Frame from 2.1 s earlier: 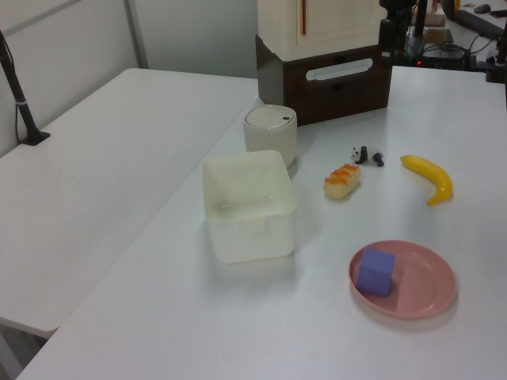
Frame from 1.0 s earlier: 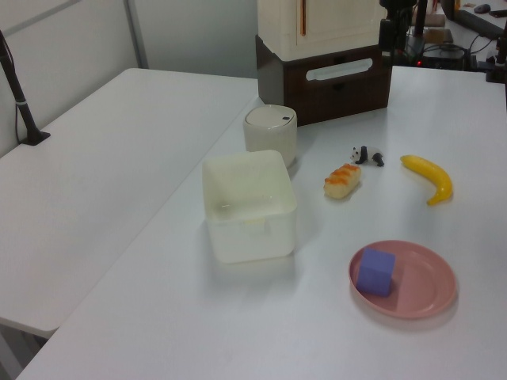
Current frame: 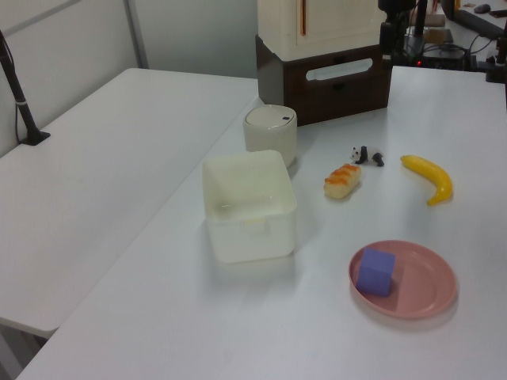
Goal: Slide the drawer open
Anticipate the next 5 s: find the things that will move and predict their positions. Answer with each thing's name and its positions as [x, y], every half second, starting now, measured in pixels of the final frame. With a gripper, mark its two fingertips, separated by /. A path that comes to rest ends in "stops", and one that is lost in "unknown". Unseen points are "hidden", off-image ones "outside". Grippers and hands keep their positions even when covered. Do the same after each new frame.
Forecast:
gripper: [398, 51]/[388, 68] [398, 51]/[393, 68] [379, 56]/[380, 73] [365, 57]/[372, 74] [352, 63]/[361, 82] [346, 63]/[359, 83] [341, 68]/[354, 89] [341, 69]/[351, 88] [339, 67]/[348, 84] [336, 64]/[344, 81] [335, 66]/[341, 80]

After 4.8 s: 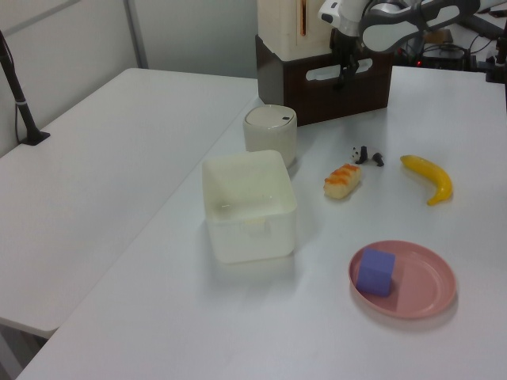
gripper: [334, 64]/[341, 80] [335, 66]/[341, 80] [338, 69]/[344, 82] [342, 74]/[349, 87] [342, 69]/[348, 83] [342, 70]/[348, 82] [339, 72]/[344, 84] [337, 73]/[342, 84] [337, 73]/[340, 80] stops

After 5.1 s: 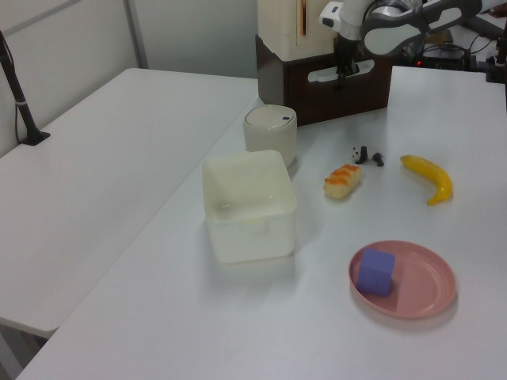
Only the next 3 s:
dark brown drawer with white handle: [340, 70] [344, 75] [348, 78] stops
gripper: [340, 75]/[341, 79] [348, 82]/[350, 86] [354, 88]/[356, 91] [357, 84]/[365, 97] [358, 76]/[370, 96] [357, 73]/[358, 92] [374, 61]/[365, 78]

